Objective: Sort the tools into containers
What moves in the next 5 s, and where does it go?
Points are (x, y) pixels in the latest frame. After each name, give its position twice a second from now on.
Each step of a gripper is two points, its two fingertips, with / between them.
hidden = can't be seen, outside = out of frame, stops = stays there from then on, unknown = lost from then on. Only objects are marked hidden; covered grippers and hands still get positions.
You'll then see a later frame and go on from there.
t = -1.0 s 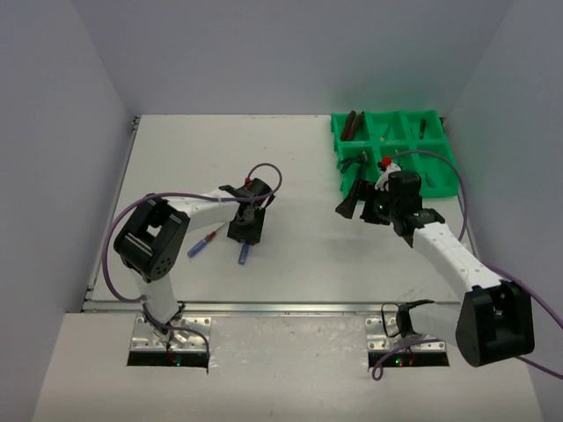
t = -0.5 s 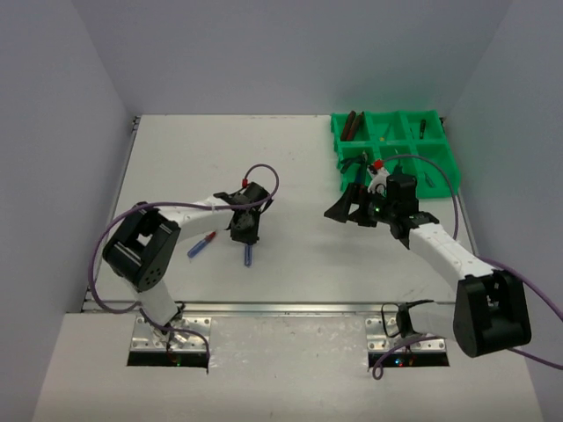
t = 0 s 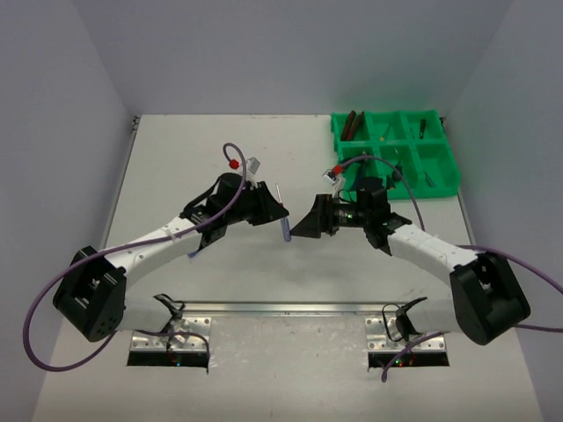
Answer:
blue and red screwdriver: (283, 214) (294, 215) hidden hidden (429, 173) hidden hidden hidden (429, 173) (429, 173) hidden
blue and red screwdriver: (208, 240) (208, 240) (208, 240) (208, 240) (208, 240) (209, 238) (211, 236) (236, 231) (279, 209) (286, 212) (386, 167)
robot's left gripper: (284, 213)/(287, 213) (281, 214)/(301, 211) (199, 191)/(234, 186) (191, 218)/(225, 218) (193, 216)/(227, 217) (193, 210)/(224, 212) (204, 236)/(218, 237) (235, 233)/(238, 233) (284, 209)/(286, 208) (272, 207)/(290, 200) (205, 193)/(237, 191)
robot's right gripper: (291, 233)/(300, 230) (287, 233)/(289, 232) (395, 177)/(399, 179) (437, 161)/(441, 162) (413, 160)/(441, 168) (349, 190)/(376, 192) (350, 196)/(376, 195) (336, 198)/(355, 197) (280, 231)/(289, 226) (276, 224)/(278, 223) (385, 166)/(389, 167)

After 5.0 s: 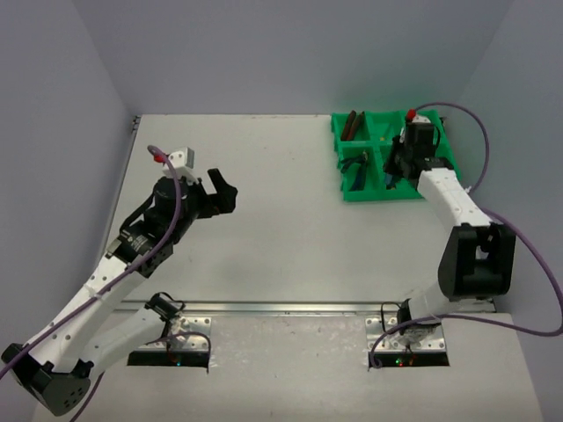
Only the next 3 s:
blue and red screwdriver: (392, 164) (432, 160) (436, 166) stops
robot's left gripper: (205, 193)/(237, 191) (204, 212)/(236, 214) (201, 210)/(233, 211) (175, 195)/(209, 190) (157, 206)/(191, 197) stops
robot's right gripper: (386, 165)/(389, 166) (434, 162)/(440, 163) (408, 163)/(437, 169) (394, 173)/(428, 178) (390, 204)/(423, 206) (383, 206)/(414, 208) (382, 206)/(413, 208)

